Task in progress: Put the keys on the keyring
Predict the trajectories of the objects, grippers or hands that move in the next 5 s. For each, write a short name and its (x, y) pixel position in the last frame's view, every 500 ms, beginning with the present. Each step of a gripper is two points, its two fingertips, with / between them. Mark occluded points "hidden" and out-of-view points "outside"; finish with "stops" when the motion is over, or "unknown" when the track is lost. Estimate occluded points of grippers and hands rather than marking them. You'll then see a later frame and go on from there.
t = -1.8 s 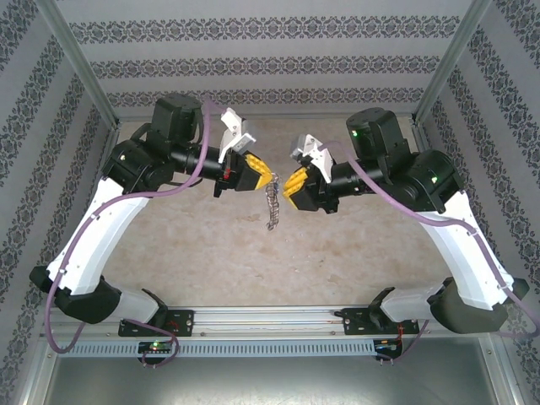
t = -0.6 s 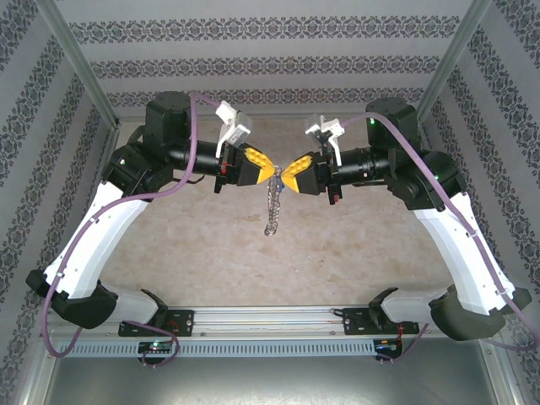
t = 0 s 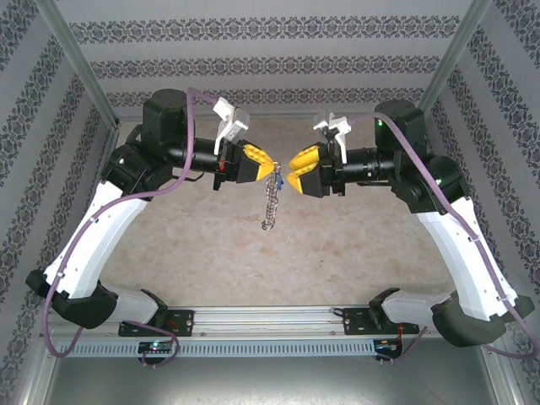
metal plate with keyrings: (273, 197) (274, 197) (273, 196) (266, 191) (267, 191) (267, 186) (268, 186) (268, 182) (268, 179) (270, 185) (273, 197)
key with blue tag: (279, 180) (279, 178) (277, 177) (274, 178) (273, 177) (276, 176) (278, 171) (275, 169) (272, 166) (270, 174) (270, 189)
robot's left gripper: (273, 167)/(273, 167) (273, 166)/(273, 166) (273, 165)/(273, 165) (273, 164)/(273, 164) (271, 161)/(271, 161) (274, 159)/(274, 159) (275, 152)/(275, 152) (273, 147)/(273, 147) (267, 147)/(267, 155) (267, 160)/(269, 170) (271, 169)/(272, 177)
robot's right gripper: (288, 179)/(290, 167) (283, 172)/(284, 164) (283, 172)/(283, 171) (278, 174)/(278, 173) (275, 172)/(276, 166) (281, 172)/(284, 155) (273, 162)/(276, 149) (277, 153)/(277, 152) (281, 150)/(281, 150) (278, 171)/(279, 170) (276, 181)/(276, 180)

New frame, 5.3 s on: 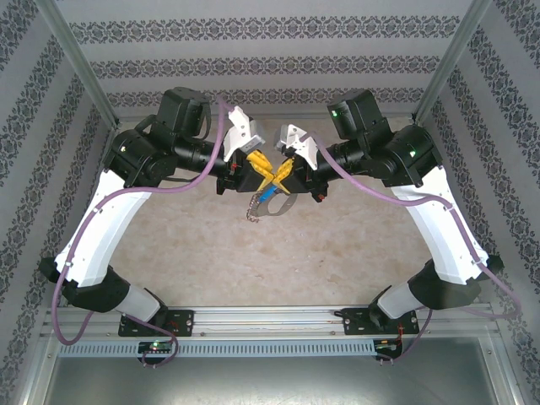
metal plate with keyrings: (272, 200) (272, 206) (273, 211) (270, 203) (273, 193) (276, 185) (275, 186) (274, 187) (267, 185) (260, 181) (255, 173)
key with blue tag: (269, 192) (271, 196) (278, 192) (278, 180) (278, 173) (277, 167) (277, 165) (276, 162) (273, 162) (271, 162) (268, 160)
robot's left gripper: (271, 171)/(272, 179) (273, 176)/(273, 181) (272, 182)/(272, 182) (269, 168)/(269, 168) (273, 158)/(273, 158) (271, 153)/(271, 153) (270, 150)/(270, 150) (270, 150)/(270, 150) (270, 148)/(270, 148) (270, 145)/(270, 145) (271, 142)/(271, 142)
robot's right gripper: (276, 182)/(276, 181) (276, 184)/(276, 184) (277, 187)/(279, 177) (288, 179)/(291, 168) (286, 170)/(288, 160) (286, 162)/(287, 154) (285, 163)/(285, 154) (281, 158)/(281, 150) (280, 157)/(280, 156) (275, 157)/(275, 156) (271, 155)/(271, 154)

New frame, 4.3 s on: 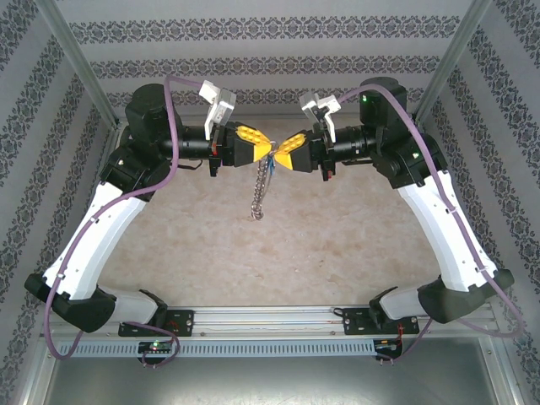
metal plate with keyrings: (262, 184) (257, 176) (251, 169) (246, 161) (256, 168) (258, 173) (257, 172) (265, 170) (262, 182) (263, 188) (263, 191)
key with blue tag: (272, 163) (269, 161) (267, 158) (264, 156) (268, 160) (271, 160) (270, 155) (274, 150) (267, 168) (267, 180) (267, 181)
robot's left gripper: (270, 146)/(270, 146) (272, 144)/(272, 144) (271, 140)/(271, 140) (268, 136)/(268, 136) (266, 133)/(266, 133) (265, 136)/(265, 136) (266, 137)/(266, 137) (264, 137)/(264, 138) (258, 150)/(260, 159) (260, 156)/(261, 165) (261, 159)/(262, 165)
robot's right gripper: (276, 158)/(276, 157) (272, 156)/(272, 155) (271, 152)/(271, 152) (265, 146)/(265, 145) (264, 142)/(264, 141) (280, 148)/(283, 133) (269, 144)/(270, 136) (269, 142)/(269, 141) (265, 154)/(265, 153) (265, 166)/(265, 166) (264, 168)/(264, 168)

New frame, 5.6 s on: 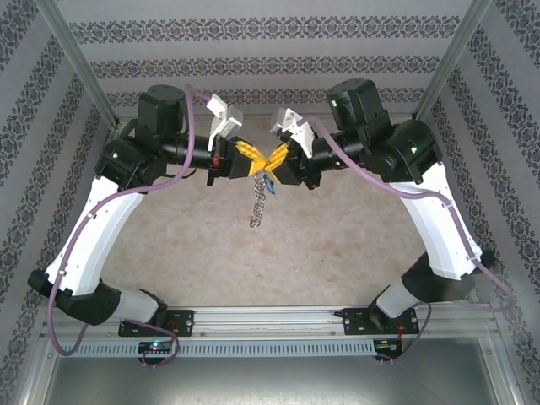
metal plate with keyrings: (259, 197) (268, 173) (268, 173) (258, 171) (260, 171) (262, 170) (264, 170) (263, 171) (265, 177) (268, 194) (266, 203)
key with blue tag: (269, 183) (270, 166) (274, 164) (271, 159) (271, 157) (271, 155) (272, 154) (272, 154) (273, 151) (274, 172) (267, 191)
robot's left gripper: (264, 163)/(264, 163) (267, 144)/(267, 144) (267, 139)/(267, 139) (267, 136)/(267, 136) (266, 134)/(266, 134) (263, 134)/(263, 134) (259, 134)/(259, 134) (260, 137)/(260, 137) (261, 143)/(261, 143) (253, 159)/(255, 165) (229, 172)/(236, 176)
robot's right gripper: (267, 172)/(268, 167) (281, 164)/(283, 158) (272, 156)/(273, 151) (270, 149)/(270, 149) (267, 146)/(267, 146) (270, 143)/(270, 143) (273, 142)/(273, 141) (275, 143)/(276, 142) (276, 140)/(276, 139) (273, 156)/(273, 156) (265, 179)/(265, 179)

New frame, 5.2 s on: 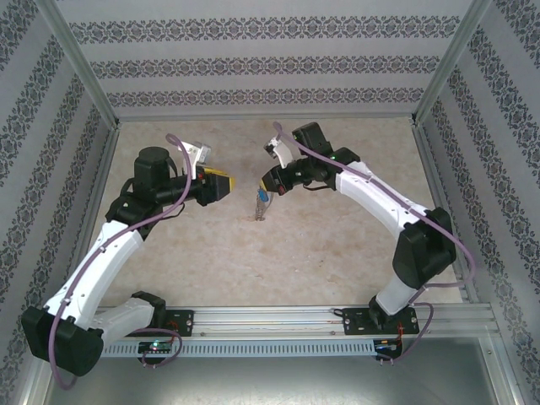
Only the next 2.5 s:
metal plate with keyrings: (263, 203) (258, 213) (263, 222) (267, 226) stops
key with blue tag: (263, 194) (272, 218) (284, 240) (289, 248) stops
robot's left gripper: (226, 176)/(234, 180) (225, 181)/(233, 186) (219, 187)/(232, 193) (192, 190)/(219, 196) (152, 211)/(184, 210) (158, 202)/(189, 202)
robot's right gripper: (262, 184)/(262, 184) (273, 209)/(273, 209) (285, 226)/(288, 225) (304, 198)/(330, 187) (361, 201)/(391, 205) (356, 187)/(383, 191)

